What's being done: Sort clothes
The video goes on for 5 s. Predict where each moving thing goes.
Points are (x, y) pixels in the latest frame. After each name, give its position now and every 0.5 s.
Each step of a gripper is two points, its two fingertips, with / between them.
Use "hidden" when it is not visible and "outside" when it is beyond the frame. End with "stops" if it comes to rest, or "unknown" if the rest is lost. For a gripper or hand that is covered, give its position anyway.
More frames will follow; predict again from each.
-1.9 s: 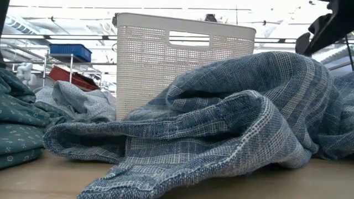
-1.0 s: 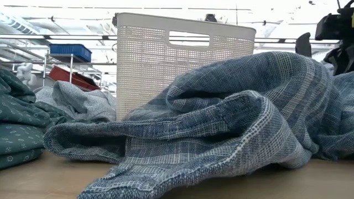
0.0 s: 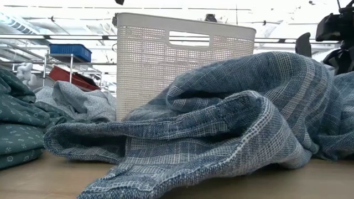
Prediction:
red sock: hidden hidden (283, 33) (240, 4) (235, 6) (225, 4) (220, 5) (212, 7) (211, 3) hidden hidden
robot's right gripper: (342, 95)/(333, 96) (337, 96)/(336, 96) outside outside outside outside outside outside outside (281, 6)/(272, 16) (296, 54)/(291, 55)

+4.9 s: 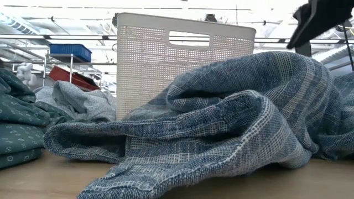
red sock: hidden (176, 40) (170, 53) hidden hidden hidden hidden hidden hidden hidden hidden
robot's left gripper: outside (178, 36)/(178, 35) (166, 43)/(170, 42) (166, 45)/(171, 43) (177, 14)/(181, 7) outside outside outside outside outside (192, 4)/outside
robot's right gripper: (294, 49)/(288, 50) (303, 63)/(299, 65) (300, 57)/(297, 61) (298, 57)/(295, 61) (294, 85)/(300, 87) (275, 102)/(283, 103) (272, 126)/(279, 125) (278, 135)/(279, 135) (271, 111)/(271, 111) (266, 69)/(266, 69) (260, 25)/(260, 25)

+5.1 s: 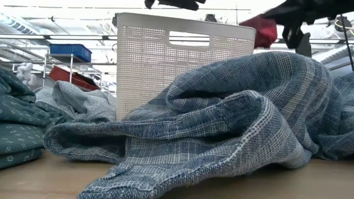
red sock: (259, 32) (257, 8) (252, 2) (251, 1) (250, 2) (242, 4) (235, 1) hidden (195, 35) hidden hidden
robot's left gripper: (201, 5)/outside outside outside outside outside outside outside outside (194, 21)/(194, 21) (189, 42)/(193, 40) (189, 47)/(195, 40)
robot's right gripper: (260, 17)/(260, 17) outside outside outside outside outside outside outside outside outside/(268, 0) outside/(268, 0)

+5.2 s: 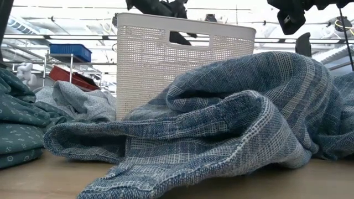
robot's left gripper: (192, 40)/(198, 32) (175, 17)/(180, 7) outside outside (131, 56)/(114, 30) (114, 98)/(82, 82) (119, 140)/(87, 142) (80, 44)/(60, 29) outside (47, 68)/(49, 69) (49, 93)/(51, 96)
robot's right gripper: outside/(268, 0) outside/(268, 2) outside/(268, 2) outside/(268, 2) outside/(268, 2) outside/(268, 3) outside/(269, 5) outside/(269, 9) outside/(270, 11) stops

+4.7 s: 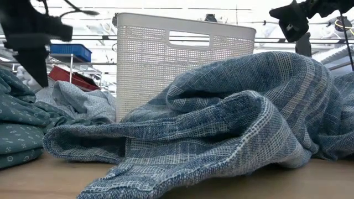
light grey patterned shirt: (79, 105) (80, 105) (82, 102) (85, 84) (77, 73) (70, 62) (85, 59) (115, 60) (145, 62) (147, 63) (150, 63)
robot's left gripper: (47, 86)/(49, 88) (52, 93)/(55, 97) (65, 89)/(65, 90) (104, 12)/(104, 12) outside outside outside outside outside outside outside
robot's right gripper: outside/(270, 13) outside/(269, 14) outside/(269, 14) outside/(269, 9) outside/(268, 7) outside outside outside outside outside outside

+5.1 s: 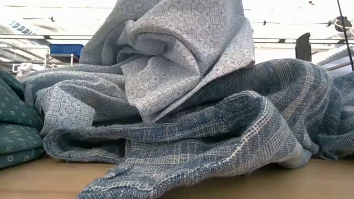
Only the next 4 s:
light grey patterned shirt: (150, 64) (150, 64) (150, 64) (179, 55) (198, 60) (197, 60) (197, 60) (196, 58) (195, 56)
robot's left gripper: outside outside outside outside outside outside (192, 34)/(186, 40) (198, 64)/(193, 72) outside

